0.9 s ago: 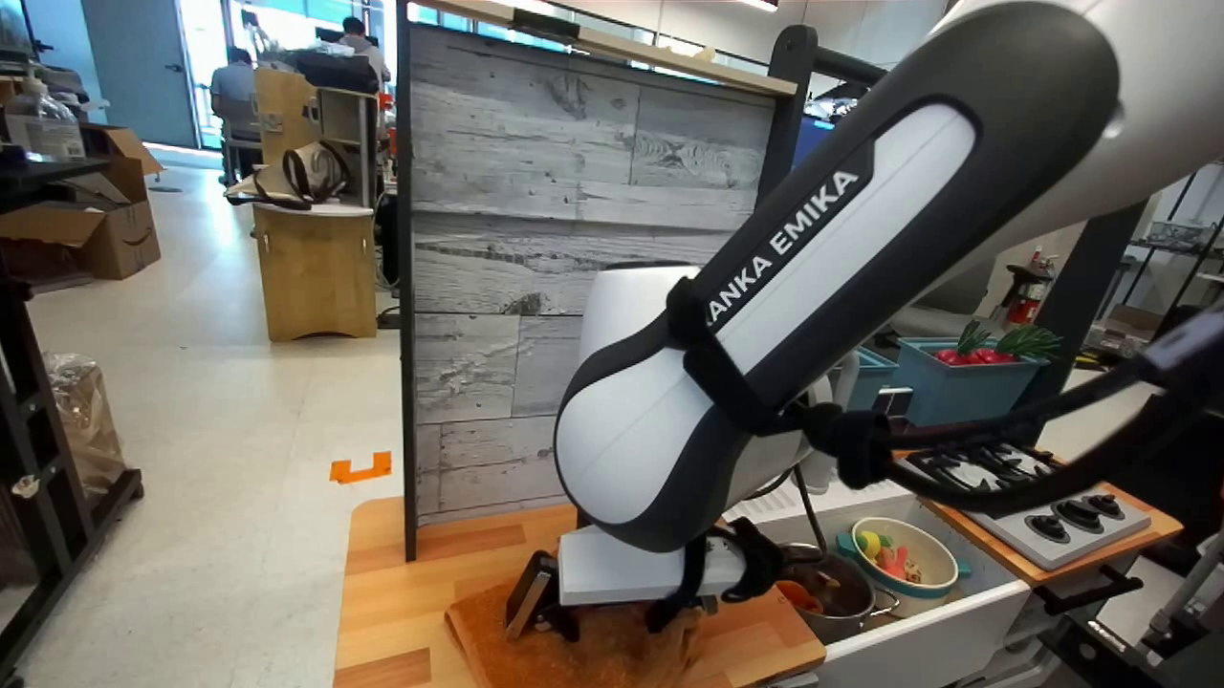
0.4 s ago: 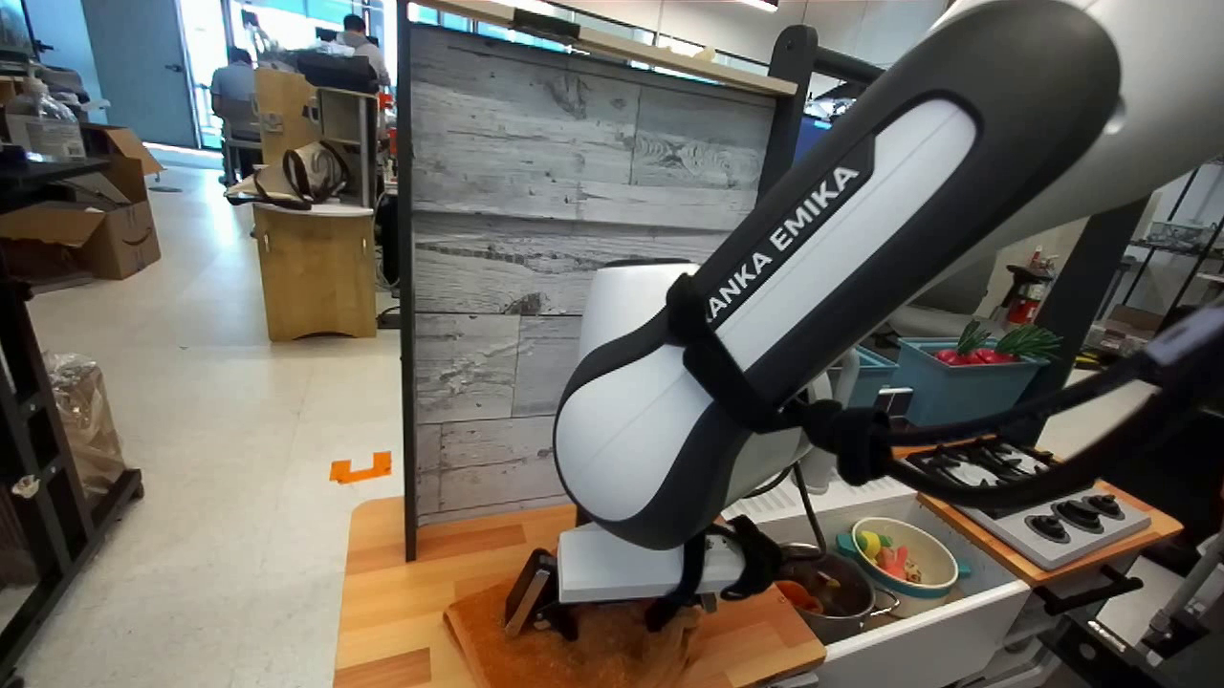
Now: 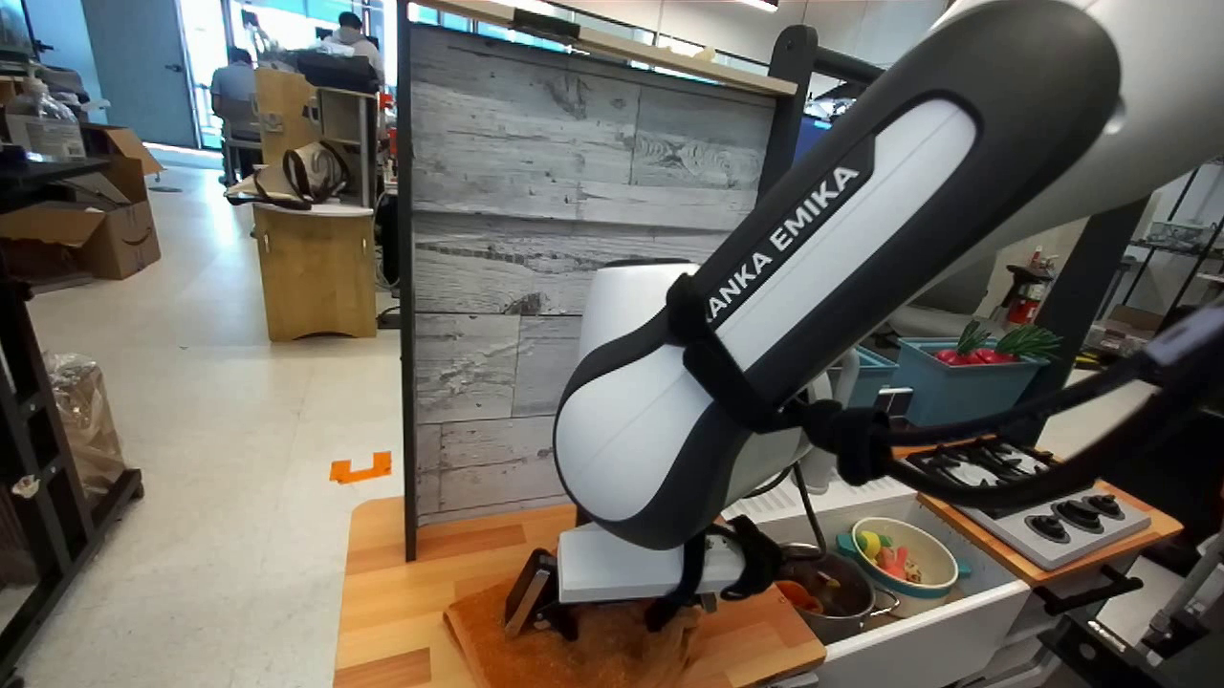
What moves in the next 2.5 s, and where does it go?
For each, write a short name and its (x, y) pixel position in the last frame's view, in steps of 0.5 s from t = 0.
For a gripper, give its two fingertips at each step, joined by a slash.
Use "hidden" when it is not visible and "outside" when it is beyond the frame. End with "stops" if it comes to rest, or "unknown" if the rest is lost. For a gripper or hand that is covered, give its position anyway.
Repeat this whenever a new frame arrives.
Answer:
orange towel: (576, 642) (541, 647) (624, 631) (548, 627) (551, 613) (639, 554)
gripper: (655, 643)/(562, 656) (624, 615)/(527, 620) (713, 652)/(621, 668) (622, 639)/(530, 669) (634, 619)/(545, 641) (693, 566)/(617, 579)

